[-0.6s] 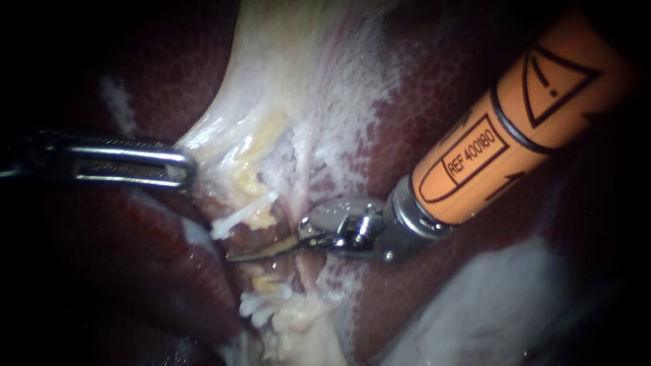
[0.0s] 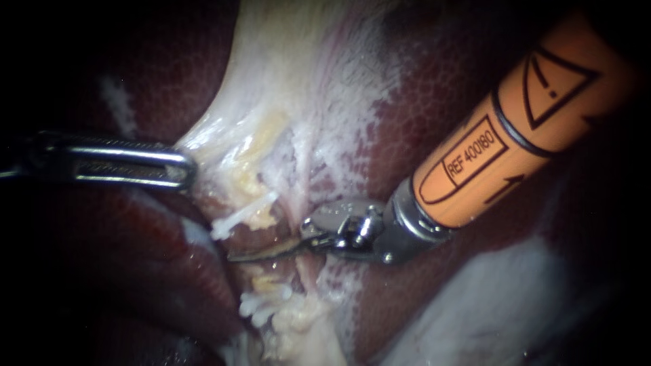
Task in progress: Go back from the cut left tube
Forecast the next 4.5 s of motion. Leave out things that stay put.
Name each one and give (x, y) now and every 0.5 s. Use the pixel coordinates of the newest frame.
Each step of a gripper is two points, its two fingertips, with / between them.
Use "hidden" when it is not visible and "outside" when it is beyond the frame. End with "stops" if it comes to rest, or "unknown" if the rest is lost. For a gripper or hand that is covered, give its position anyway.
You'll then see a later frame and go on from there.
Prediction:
pale gallbladder with clipped duct: (273, 107) (273, 107) (273, 107) (273, 107) (273, 107) (273, 107) (273, 107) (279, 109) (287, 111) (294, 113)
left gripper: (194, 166)/(191, 183) (194, 166)/(191, 183) (194, 166)/(191, 183) (194, 166)/(191, 183) (194, 166)/(191, 183) (194, 166)/(191, 183) (194, 166)/(191, 183) (210, 173)/(207, 191) (240, 185)/(237, 201) (254, 191)/(251, 206)
right gripper (scissors): (229, 257)/(228, 260) (235, 255)/(241, 273) (254, 249)/(267, 280) (323, 226)/(340, 263) (380, 196)/(400, 245) (384, 192)/(399, 251) (388, 189)/(397, 256) (387, 188)/(398, 255) (389, 188)/(402, 255) (392, 187)/(405, 253)

